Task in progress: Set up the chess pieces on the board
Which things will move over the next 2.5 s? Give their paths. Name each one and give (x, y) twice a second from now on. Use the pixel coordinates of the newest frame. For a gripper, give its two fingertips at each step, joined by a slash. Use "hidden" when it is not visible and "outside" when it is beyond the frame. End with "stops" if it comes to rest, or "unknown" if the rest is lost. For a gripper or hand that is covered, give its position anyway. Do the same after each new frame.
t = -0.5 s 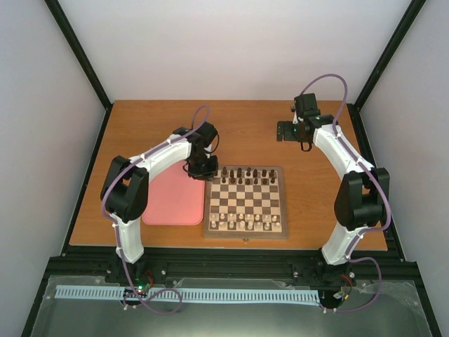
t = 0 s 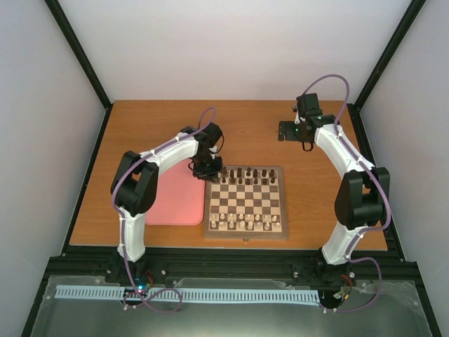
robot's left gripper: (216, 182)/(217, 182) (217, 180)/(219, 180) (215, 182)/(218, 182) (212, 183)/(221, 182) (205, 173)/(220, 172) (186, 177)/(211, 175)

